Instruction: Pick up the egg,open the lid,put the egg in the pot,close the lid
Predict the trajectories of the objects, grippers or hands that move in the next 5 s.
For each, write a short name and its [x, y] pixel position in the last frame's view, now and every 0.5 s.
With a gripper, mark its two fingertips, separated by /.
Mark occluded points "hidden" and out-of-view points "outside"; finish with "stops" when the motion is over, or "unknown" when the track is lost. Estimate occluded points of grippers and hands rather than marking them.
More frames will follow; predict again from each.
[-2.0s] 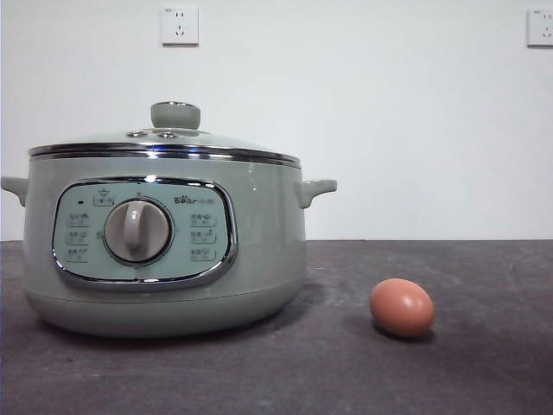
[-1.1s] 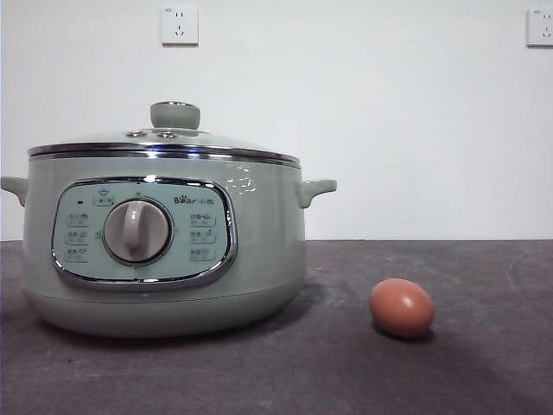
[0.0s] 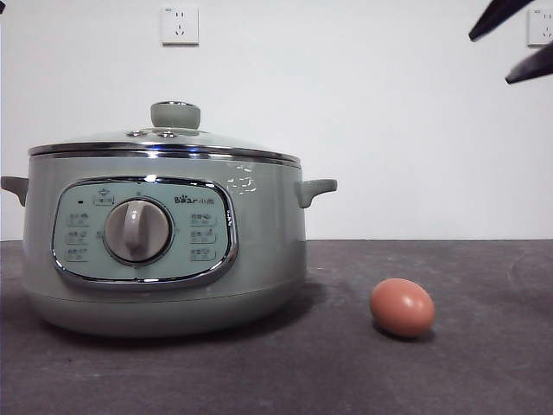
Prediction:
brown egg: [402, 308] [402, 308] [402, 308] [415, 309] [437, 169] [467, 159] [462, 157] [389, 93] [269, 42] hidden hidden
glass pot lid with knob: [165, 139] [165, 139] [165, 139] [165, 139] [165, 139] [165, 139] [165, 139] [137, 93] hidden hidden hidden
left gripper: [3, 9]/[17, 0] [4, 2]/[22, 0] [4, 2]/[25, 0] [12, 16]/[43, 0] [111, 47]/[151, 10] [158, 123]/[210, 110] [159, 126]/[206, 121] [130, 72]/[178, 65] outside outside outside
right gripper: [470, 38]/[507, 81] [373, 110]/[448, 140] [361, 290]/[423, 292] [377, 313]/[432, 303] [397, 168]/[458, 166] [426, 161]/[488, 156] [422, 158]/[483, 154] [359, 90]/[413, 92] [231, 64]/[275, 82] [171, 216]/[213, 224] [162, 225]/[211, 232]

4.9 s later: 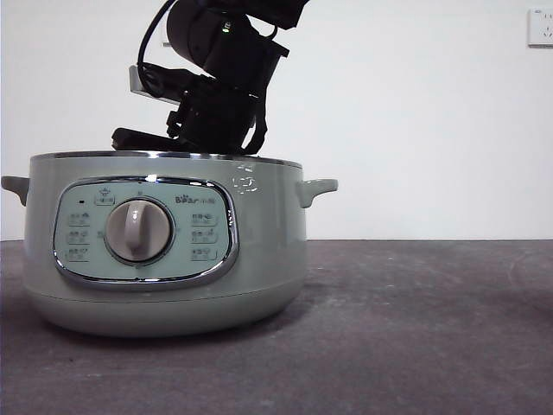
glass pot lid with knob: hidden hidden [107, 39] [141, 99] [163, 137] [166, 140] stops
left gripper: outside outside outside outside [157, 124]/[204, 121] [160, 128]/[208, 124] [136, 58]/[176, 47] outside [31, 34]/[36, 25] outside outside
right gripper: [162, 233]/[211, 239] [165, 169]/[216, 177] outside outside outside outside outside [403, 16]/[419, 20] [421, 31]/[430, 37] [429, 37]/[435, 43] [429, 37]/[435, 43]

